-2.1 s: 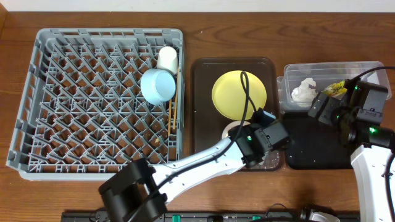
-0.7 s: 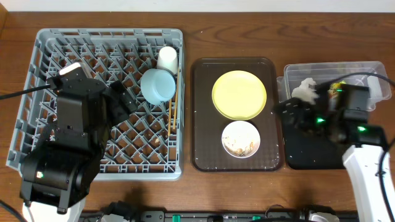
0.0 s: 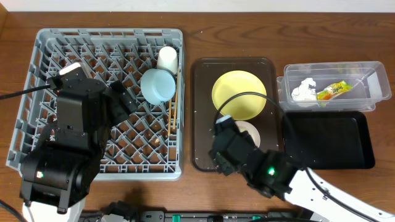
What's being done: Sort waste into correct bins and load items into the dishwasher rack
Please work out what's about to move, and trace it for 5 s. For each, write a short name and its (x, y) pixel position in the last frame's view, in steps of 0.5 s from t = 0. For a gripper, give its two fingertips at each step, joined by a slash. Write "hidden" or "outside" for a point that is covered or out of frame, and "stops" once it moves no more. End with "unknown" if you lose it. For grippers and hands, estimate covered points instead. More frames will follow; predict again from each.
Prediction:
white bowl: (241, 139) (241, 139) (241, 139) (241, 139) (241, 139) (241, 139) (242, 140) (246, 139) (251, 137) (253, 136) hidden
right gripper: (216, 168)/(212, 152) (214, 171)/(212, 153) (214, 169)/(219, 150) (215, 167)/(227, 147) (216, 166)/(230, 147) (219, 169)/(232, 148) (224, 164)/(233, 149) (228, 159)/(237, 147) (232, 155)/(241, 144) (234, 154)/(243, 144) (234, 158)/(243, 148)

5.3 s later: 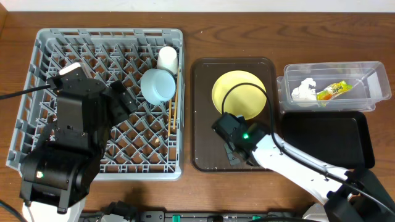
white bowl: hidden (275, 130) (294, 128) (313, 126) (329, 124) (330, 121) (332, 119) (334, 118) (335, 118) (311, 116) (263, 128)
right gripper: (234, 160)/(243, 150) (253, 137)/(262, 129) (280, 135)/(287, 126) (306, 132)/(311, 123) (329, 130)/(332, 120) (332, 127)/(334, 117) (334, 125)/(337, 115) (338, 123)/(341, 113) (339, 123)/(342, 113) (317, 118)/(318, 109) (261, 133)/(260, 124)

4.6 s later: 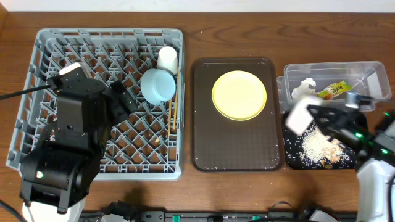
white bowl: (302, 115) (248, 133) (236, 143) (236, 147) stops
left gripper: (118, 84)/(136, 109) (118, 84)/(136, 109) (118, 84)/(136, 109) (118, 84)/(136, 109) (118, 84)/(136, 109) (118, 84)/(136, 109) (118, 83)/(136, 109) (127, 84)/(143, 110) (167, 98)/(177, 124) (199, 117)/(209, 145) (231, 137)/(240, 166)
right gripper: (309, 117)/(309, 107) (244, 139)/(242, 130) (223, 153)/(222, 143) (216, 160)/(217, 146) (236, 138)/(229, 121) (306, 110)/(300, 94) (375, 121)/(369, 109) stops

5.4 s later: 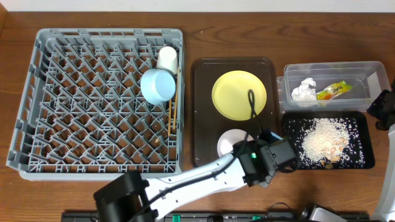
white bowl: (236, 148) (236, 148) (236, 148) (236, 148) (236, 148) (235, 149) (232, 143) (226, 133) (205, 122) (185, 110) (170, 101)
left gripper: (257, 152)/(266, 183) (250, 149)/(260, 172) (247, 149)/(256, 168) (245, 149)/(254, 166) (244, 150)/(253, 165) (244, 151)/(251, 161) (240, 145)/(246, 153) (235, 133)/(239, 141) (209, 116)/(211, 123) (185, 100)/(184, 104) (166, 88)/(166, 92)

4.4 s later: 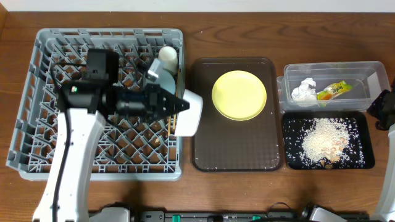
white bowl: (188, 113) (171, 98) (167, 115) (163, 116) (163, 116) (163, 116) (162, 116) hidden hidden (147, 118) (147, 118)
left gripper: (189, 104)/(188, 108) (167, 85)/(167, 89) (162, 101)/(162, 104) (148, 102)/(148, 113) (128, 107)/(129, 113) (156, 113)/(156, 119) (168, 110)/(168, 120) (175, 110)/(175, 127) (182, 111)/(181, 134) (225, 91)/(224, 112) (241, 102)/(238, 119)

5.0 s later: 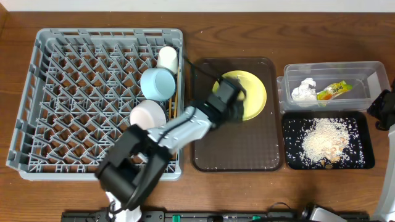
yellow plate: (239, 95) (235, 117) (234, 126) (235, 126) (237, 126) (234, 120) (208, 92) (182, 64) (106, 61) (107, 68) (112, 80)
left gripper: (241, 102)/(238, 119) (235, 123)/(232, 138) (226, 125)/(230, 143) (221, 121)/(228, 140) (219, 123)/(223, 136) (213, 120)/(215, 129) (188, 101)/(191, 109) (163, 83)/(168, 89) (96, 67)/(102, 70) (96, 68)/(103, 71) (121, 82)/(131, 86)

